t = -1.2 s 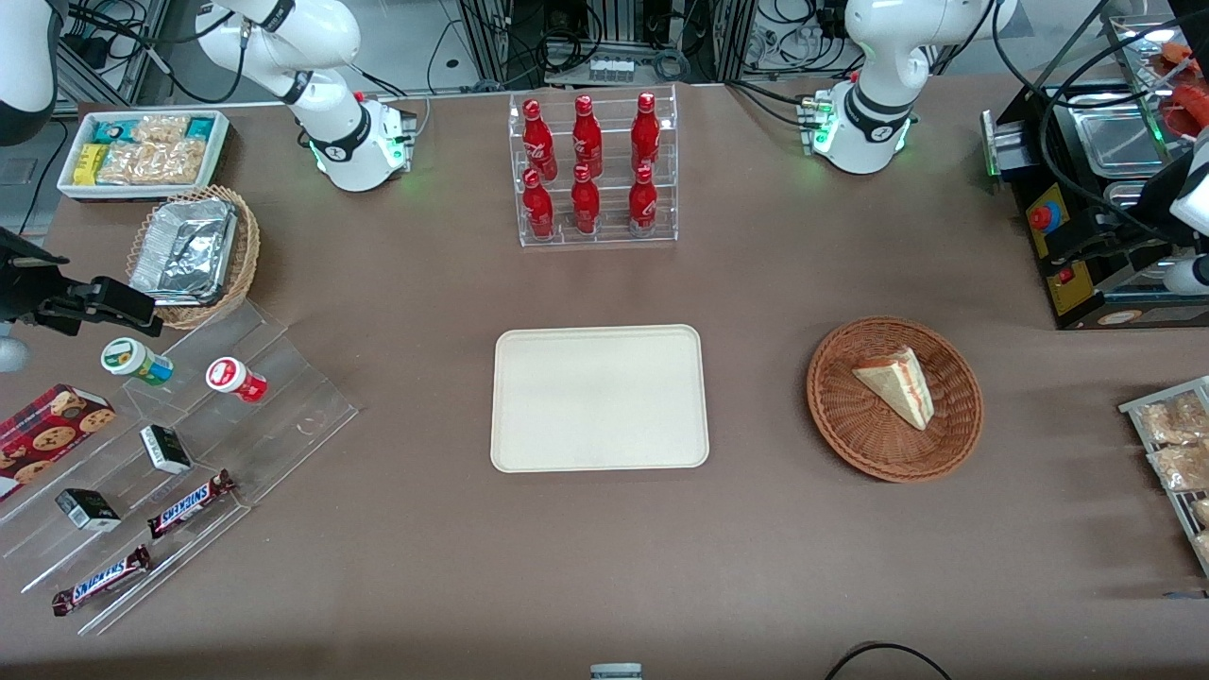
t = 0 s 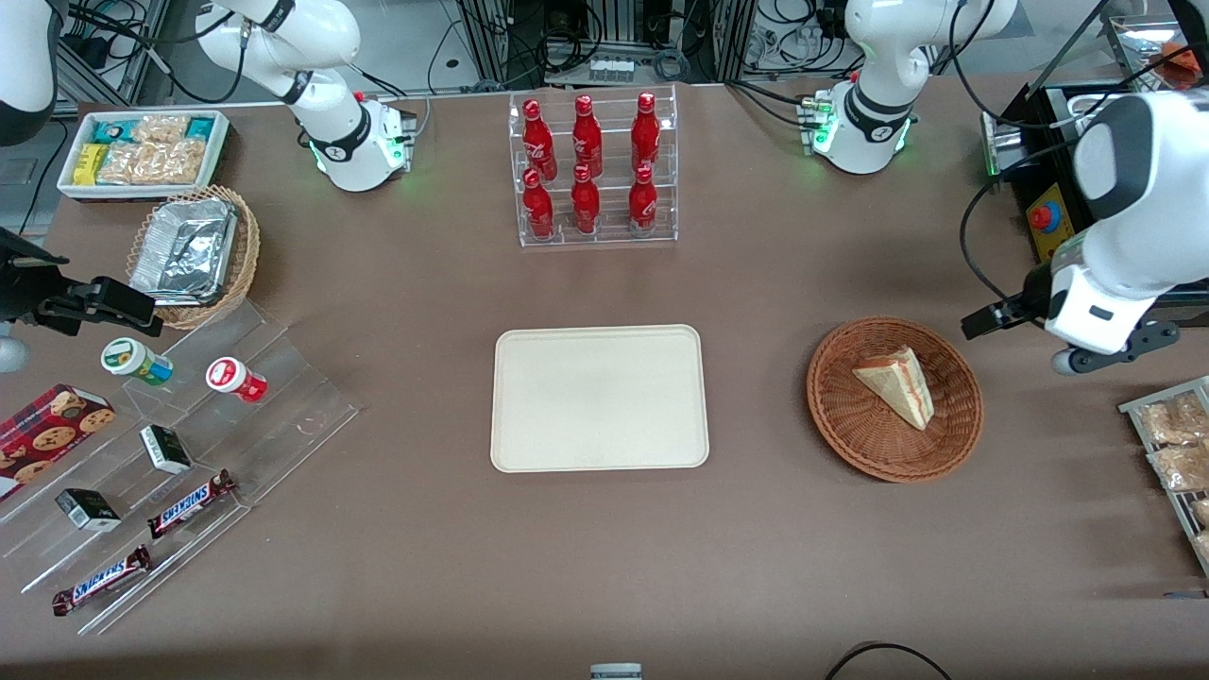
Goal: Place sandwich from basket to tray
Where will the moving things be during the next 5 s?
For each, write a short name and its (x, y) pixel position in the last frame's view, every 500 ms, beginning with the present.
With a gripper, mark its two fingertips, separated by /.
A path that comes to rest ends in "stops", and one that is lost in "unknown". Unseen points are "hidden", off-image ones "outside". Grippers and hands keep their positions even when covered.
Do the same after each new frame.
triangular sandwich: (899, 385) (899, 385) (899, 385) (899, 385) (899, 387) (897, 389) (860, 388) (761, 387) (680, 390) (655, 391) (654, 391)
gripper: (970, 332)/(1028, 311) (921, 365)/(968, 335) (901, 378)/(946, 350) (889, 380)/(929, 351) (895, 374)/(911, 361) (897, 374)/(905, 367) (873, 367)/(881, 363) (758, 346)/(767, 345) (675, 361)/(683, 361) (656, 367)/(664, 367) (657, 369)/(665, 369)

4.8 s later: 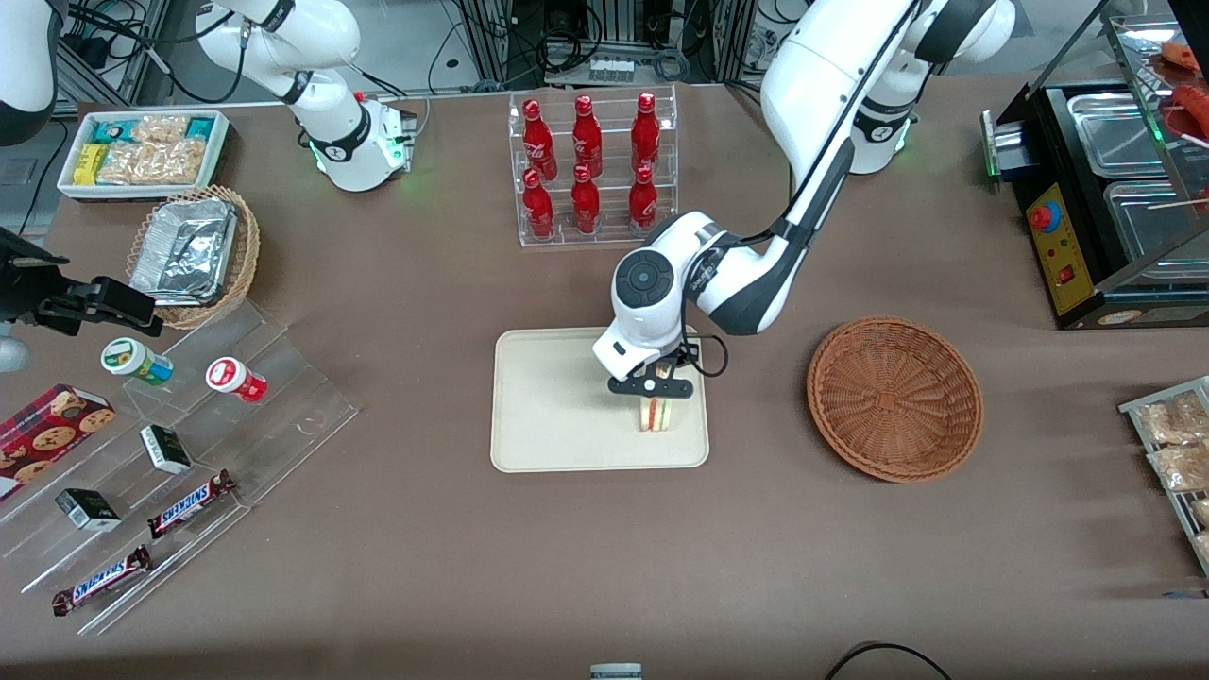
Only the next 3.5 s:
gripper: (658, 368)/(665, 368) (647, 371)/(670, 372) (627, 377)/(678, 377) (640, 399)/(694, 395) (757, 401)/(821, 400) (880, 388)/(949, 383) (993, 341)/(1066, 332) (1023, 282)/(1099, 270)

